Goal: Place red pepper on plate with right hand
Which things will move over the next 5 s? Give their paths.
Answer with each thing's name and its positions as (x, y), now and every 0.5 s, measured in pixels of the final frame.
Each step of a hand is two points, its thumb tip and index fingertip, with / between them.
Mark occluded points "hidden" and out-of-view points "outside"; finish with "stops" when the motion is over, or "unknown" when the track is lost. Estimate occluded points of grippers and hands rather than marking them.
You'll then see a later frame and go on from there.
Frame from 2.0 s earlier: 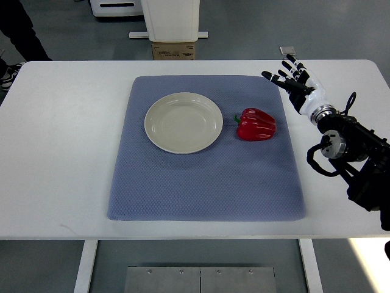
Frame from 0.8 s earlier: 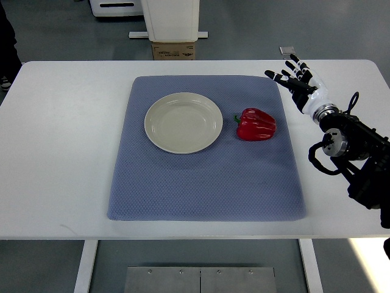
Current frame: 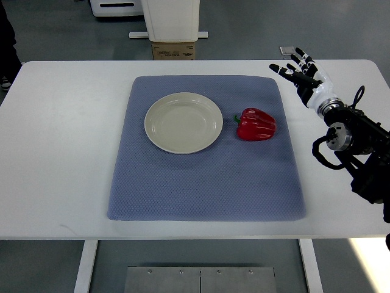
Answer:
red bell pepper: (256, 125) (256, 125) (256, 125) (256, 125) (256, 125) (256, 125) (256, 125) (255, 124) (254, 121) (249, 101) (227, 89)
right robot hand: (270, 66)/(296, 49) (266, 69)/(292, 50) (263, 71)/(287, 50) (254, 80)/(274, 50) (243, 101)/(247, 53) (243, 125)/(233, 73) (249, 138)/(235, 89) (251, 140)/(237, 99) (251, 137)/(238, 104) (245, 118)/(236, 84) (223, 107)/(214, 70)

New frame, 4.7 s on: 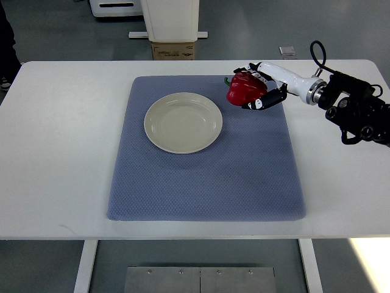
red bell pepper: (246, 90) (215, 88) (197, 91) (190, 96) (185, 104) (185, 118) (189, 129) (192, 130) stops
right robot hand: (242, 107)/(234, 71) (211, 106)/(201, 70) (194, 109)/(183, 72) (187, 114)/(175, 78) (182, 121)/(169, 86) (182, 136)/(168, 101) (186, 145)/(172, 110) (186, 139)/(172, 93) (191, 107)/(191, 57) (224, 76)/(242, 38) (248, 70)/(273, 42)

